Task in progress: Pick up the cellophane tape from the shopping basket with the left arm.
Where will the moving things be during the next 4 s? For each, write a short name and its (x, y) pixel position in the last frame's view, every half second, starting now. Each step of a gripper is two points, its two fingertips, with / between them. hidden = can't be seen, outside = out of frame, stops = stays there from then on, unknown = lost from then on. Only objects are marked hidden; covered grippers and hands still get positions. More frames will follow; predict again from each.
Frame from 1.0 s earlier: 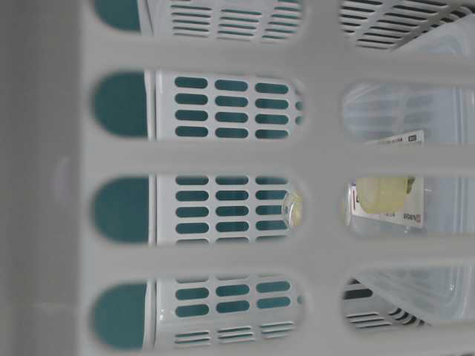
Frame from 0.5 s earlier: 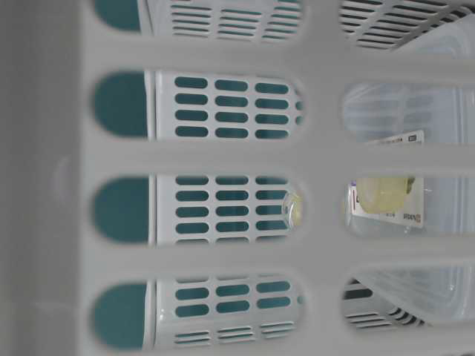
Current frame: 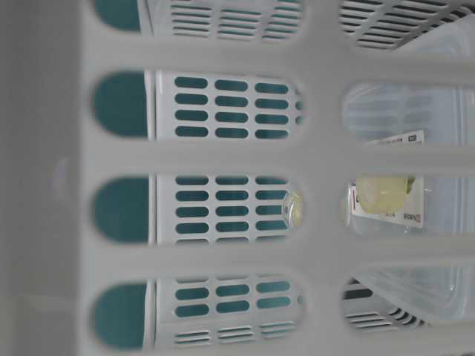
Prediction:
yellowish cellophane tape roll: (382, 190) (382, 190) (382, 190) (382, 190) (384, 190) (311, 167) (158, 165) (85, 179) (85, 182)
black and white robot gripper: outside (162, 241)/(152, 256) (277, 202)/(294, 171) (351, 179)/(355, 144) (395, 179)/(384, 159) (329, 174)/(320, 154) (158, 173)/(152, 153) (77, 179)/(73, 159) (74, 182)/(71, 159)

